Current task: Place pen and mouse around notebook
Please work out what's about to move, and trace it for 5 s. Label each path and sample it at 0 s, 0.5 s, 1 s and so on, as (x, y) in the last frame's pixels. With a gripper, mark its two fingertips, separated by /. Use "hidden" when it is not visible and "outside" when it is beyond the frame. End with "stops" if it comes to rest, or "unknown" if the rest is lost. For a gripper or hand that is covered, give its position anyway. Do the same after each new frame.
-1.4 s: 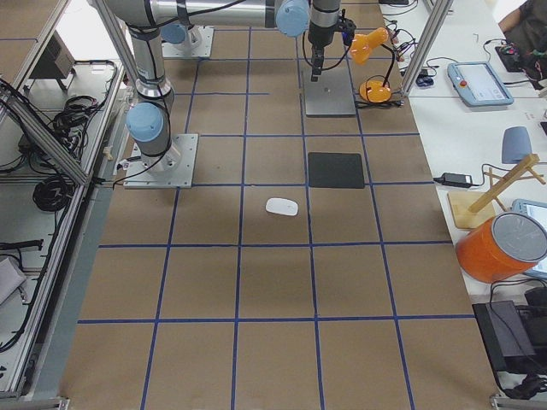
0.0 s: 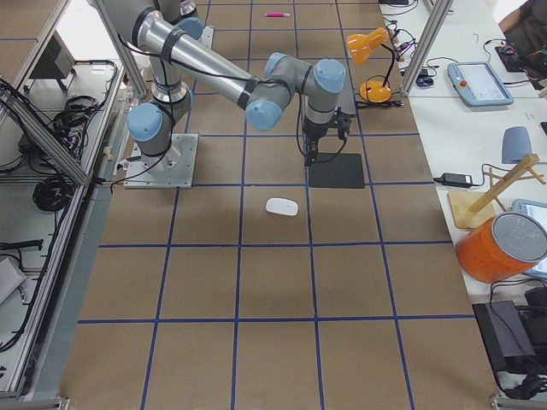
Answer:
white computer mouse: (282, 207) (282, 207) (282, 207) (282, 207) (282, 207) (287, 204) (320, 174) (334, 163) (338, 161) (343, 160) (343, 160)
pink pen: (277, 15) (277, 15) (277, 15) (277, 15) (277, 15) (278, 11) (286, 12) (286, 29) (284, 51) (281, 74) (277, 83)
left gripper: outside outside (277, 16)/(277, 13) (277, 16)/(277, 13) (277, 16)/(277, 14) (278, 13)/(278, 9) (286, 14)/(284, 10) (286, 30)/(286, 28) (282, 52)/(285, 52) (279, 74)/(285, 75) (278, 76)/(285, 77)
right gripper: (308, 166)/(310, 159) (297, 185)/(299, 177) (286, 205)/(288, 196) (281, 215)/(283, 204) (281, 217)/(283, 204) (288, 212)/(289, 200) (322, 181)/(321, 170) (336, 170)/(334, 159) (340, 168)/(338, 158) (344, 167)/(343, 156) (341, 158)/(340, 149)

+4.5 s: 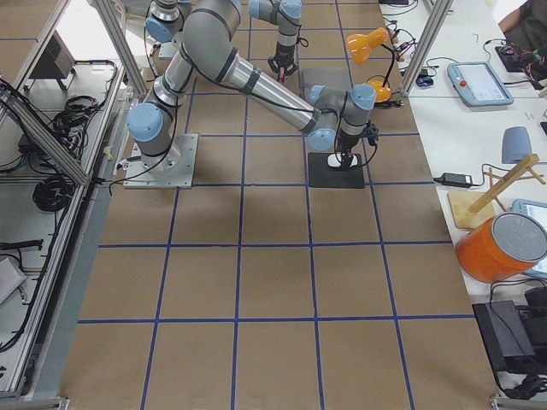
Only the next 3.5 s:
pink pen: (281, 74) (277, 83) (273, 91) stops
right gripper: (344, 167)/(343, 156) (341, 158)/(340, 149) (336, 148)/(335, 140) (322, 122)/(322, 115) (308, 95)/(309, 90) (301, 77)/(302, 73) (308, 74)/(309, 70) (313, 72)/(314, 67)

